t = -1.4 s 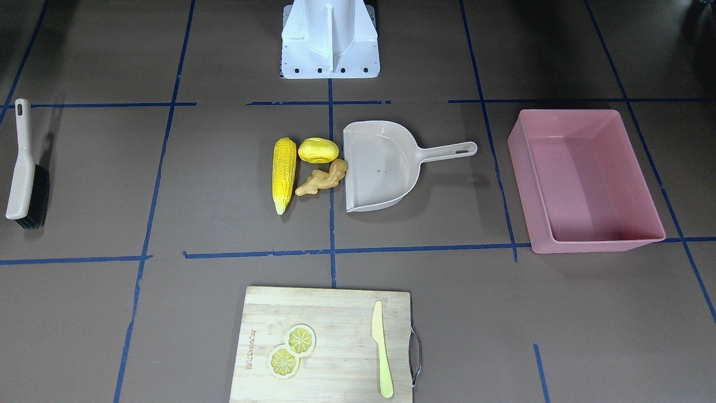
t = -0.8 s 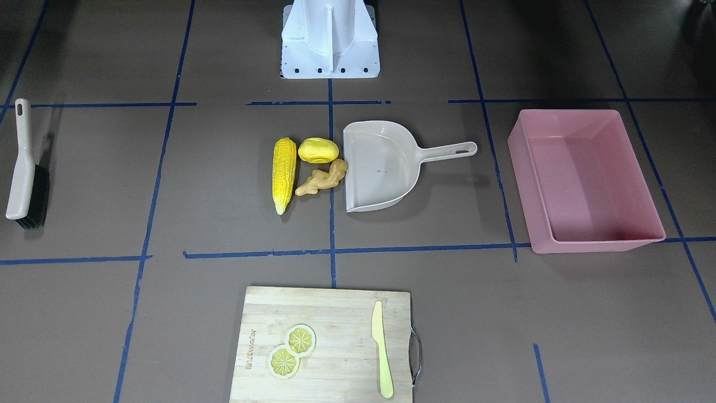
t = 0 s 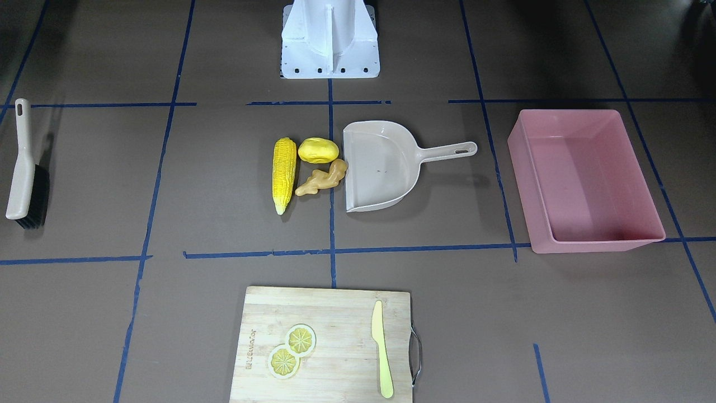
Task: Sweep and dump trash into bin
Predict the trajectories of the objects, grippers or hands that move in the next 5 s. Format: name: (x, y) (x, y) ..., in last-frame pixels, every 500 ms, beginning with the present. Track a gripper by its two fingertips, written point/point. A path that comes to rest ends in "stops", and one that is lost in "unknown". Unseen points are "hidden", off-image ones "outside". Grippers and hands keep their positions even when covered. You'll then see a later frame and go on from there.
white hand brush with black bristles: (26, 175) (26, 175) (26, 175) (26, 175) (26, 175) (26, 175) (24, 175) (23, 175) (22, 175) (27, 176) (44, 181)
robot's left gripper: outside outside outside outside/(668, 200) outside/(670, 194) (715, 201)/(670, 192) (715, 201)/(670, 191) outside/(670, 191) (715, 201)/(670, 191) (690, 208)/(641, 188) (583, 192)/(541, 160)
robot's right gripper: outside outside outside outside outside (27, 133)/outside (47, 142)/(8, 145) (58, 143)/(22, 147) (50, 147)/(37, 148) (60, 149)/(49, 150) (74, 147)/(62, 149)

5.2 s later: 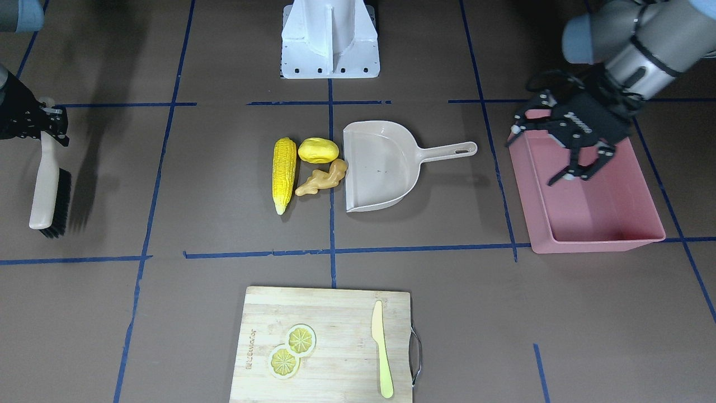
robot's left gripper: (550, 187)/(511, 152) (461, 165)/(438, 126) (450, 167)/(440, 130) (460, 173)/(453, 139) (451, 174)/(445, 141) (440, 174)/(435, 141) (435, 175)/(429, 146) (429, 168)/(427, 157) (427, 168)/(425, 157) (431, 169)/(429, 158) (433, 170)/(431, 159)

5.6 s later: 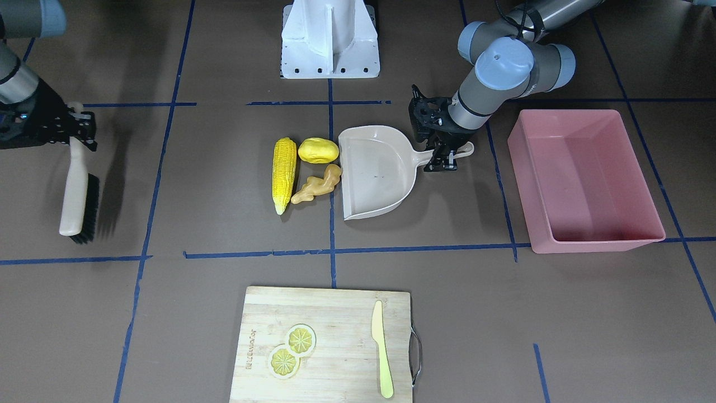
white hand brush with black bristles: (78, 187) (132, 176) (186, 165) (239, 154) (254, 151) (266, 148) (277, 148) (292, 149) (311, 150) (325, 150) (339, 150)
yellow corn cob: (284, 174) (284, 174) (284, 174) (284, 174) (287, 173) (291, 173) (298, 174) (313, 175) (331, 177) (343, 176) (355, 176)
yellow lemon-like toy food: (318, 150) (318, 150) (318, 150) (318, 150) (321, 150) (324, 150) (331, 149) (343, 150) (356, 152) (367, 153) (378, 155)
tan ginger root: (318, 186) (317, 186) (317, 186) (317, 186) (317, 187) (318, 188) (322, 189) (338, 191) (361, 195) (372, 194) (382, 192)
robot's right gripper: (102, 153)/(91, 154) (168, 133)/(157, 133) (236, 117)/(225, 118) (267, 115)/(257, 116) (278, 112)/(268, 113) (285, 110)/(276, 111) (292, 111)/(282, 113) (305, 113)/(296, 114) (324, 113)/(315, 115) (344, 114)/(335, 116) (355, 112)/(345, 114)

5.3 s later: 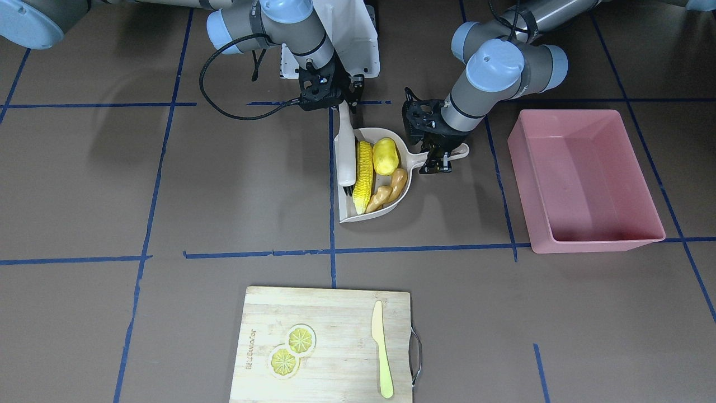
white hand brush with black bristles: (347, 150) (345, 150) (339, 150) (321, 152) (305, 158) (289, 166) (286, 167) stops
beige dustpan: (381, 171) (381, 171) (381, 171) (381, 171) (379, 170) (376, 168) (403, 173) (431, 179) (483, 186) (560, 196) (637, 206)
yellow corn cob: (362, 176) (362, 176) (361, 176) (357, 176) (354, 174) (350, 172) (378, 177) (406, 182) (458, 189) (536, 199) (614, 208)
yellow lemon-like toy food: (385, 156) (385, 156) (384, 156) (382, 157) (380, 156) (377, 153) (404, 156) (431, 159) (480, 164) (553, 171) (625, 178)
tan ginger root: (388, 191) (388, 191) (388, 192) (386, 192) (383, 191) (379, 188) (412, 194) (445, 200) (501, 205) (581, 209) (661, 214)
robot's left gripper: (424, 173)/(421, 161) (424, 173)/(422, 162) (424, 173)/(422, 162) (424, 173)/(422, 162) (423, 173)/(421, 161) (420, 170)/(418, 159) (431, 171)/(428, 159) (465, 176)/(460, 164) (527, 175)/(517, 163) (602, 171)/(588, 159) (687, 177)/(670, 167)
robot's right gripper: (358, 112)/(349, 114) (357, 112)/(348, 114) (348, 116)/(339, 118) (334, 116)/(324, 117) (319, 119)/(309, 120) (301, 129)/(291, 129) (296, 133)/(286, 133) stops

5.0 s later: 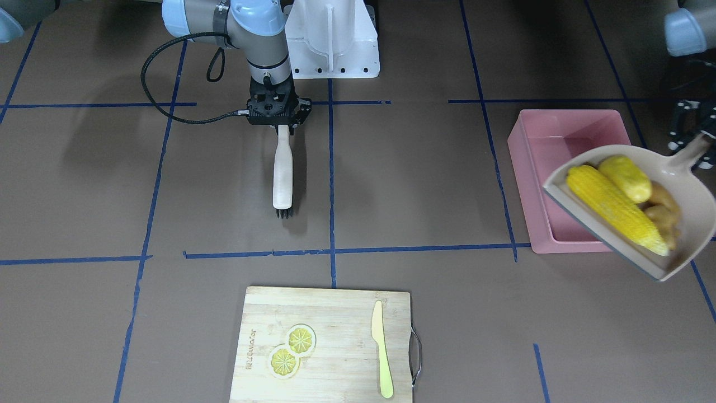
beige dustpan: (639, 206) (679, 205) (692, 205) (701, 205) (699, 203) (679, 198) (658, 193) (593, 186) (522, 177) (464, 171) (428, 166)
yellow corn cob: (615, 208) (654, 206) (619, 204) (573, 201) (545, 199) stops
yellow lemon-like toy food: (626, 178) (673, 181) (642, 188) (602, 197) (577, 201) stops
tan ginger root: (662, 214) (704, 216) (670, 220) (626, 224) (599, 227) stops
robot's left gripper: (689, 178)/(672, 167) outside outside outside outside outside outside (697, 171)/(684, 157) (603, 170)/(595, 155) (510, 170)/(506, 157) (454, 166)/(451, 154)

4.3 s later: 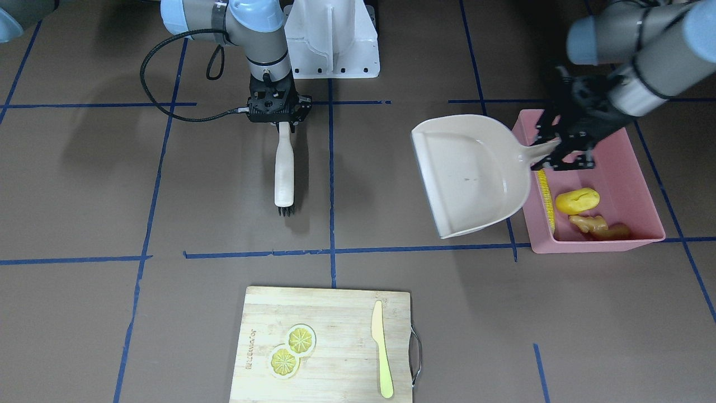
beige dustpan: (478, 172) (442, 168) (405, 163) (383, 162) (376, 162) stops
robot's left gripper: (539, 170)/(533, 156) (472, 168)/(468, 156) (436, 163)/(434, 152) (425, 163)/(424, 152) (420, 169)/(417, 153) (422, 171)/(416, 139) (447, 172)/(435, 139) (545, 200)/(516, 168) (652, 207)/(607, 182) outside outside

